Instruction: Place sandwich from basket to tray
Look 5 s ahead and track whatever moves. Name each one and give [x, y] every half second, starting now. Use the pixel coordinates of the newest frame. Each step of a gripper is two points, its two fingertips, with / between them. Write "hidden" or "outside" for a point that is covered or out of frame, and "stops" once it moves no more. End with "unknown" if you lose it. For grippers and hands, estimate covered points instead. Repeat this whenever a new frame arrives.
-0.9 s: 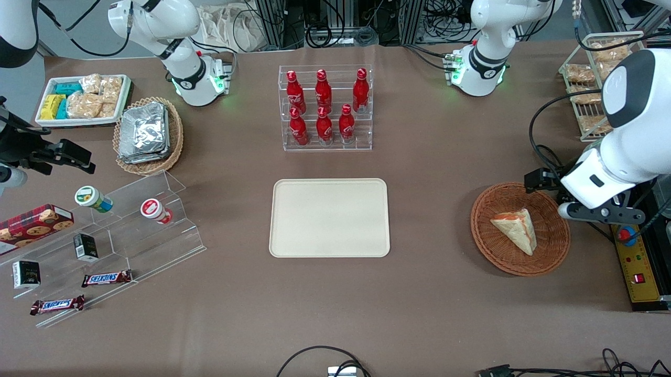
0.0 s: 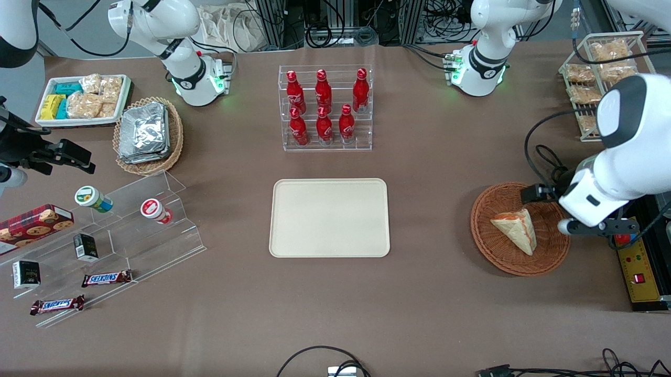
wrapped triangular sandwich: [517, 229] [517, 229] [517, 229] [517, 229] [518, 229] [522, 227] [483, 224] [412, 228] [380, 230] [372, 228] [371, 228]
gripper: [525, 199]/[563, 199] [510, 222]/[535, 206] [508, 220]/[527, 202] [511, 229]/[530, 211] [514, 227]/[523, 218] [521, 221]/[526, 217] [492, 214]/[498, 211] [399, 208]/[406, 208] [370, 216]/[376, 217] stops

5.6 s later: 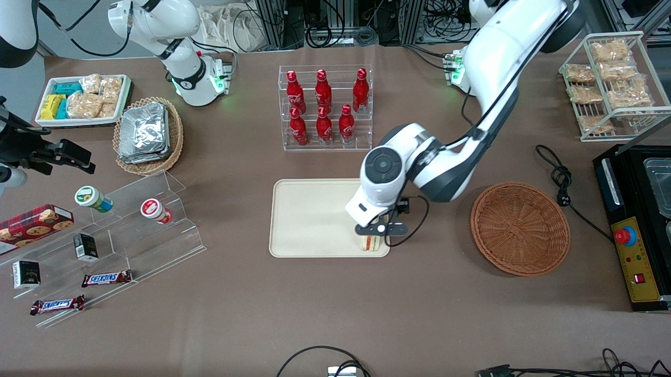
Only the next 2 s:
gripper: [365, 214]/[396, 214] [413, 184]/[446, 183] [479, 171]/[516, 165] [515, 179]/[553, 170] [515, 182]/[554, 175]

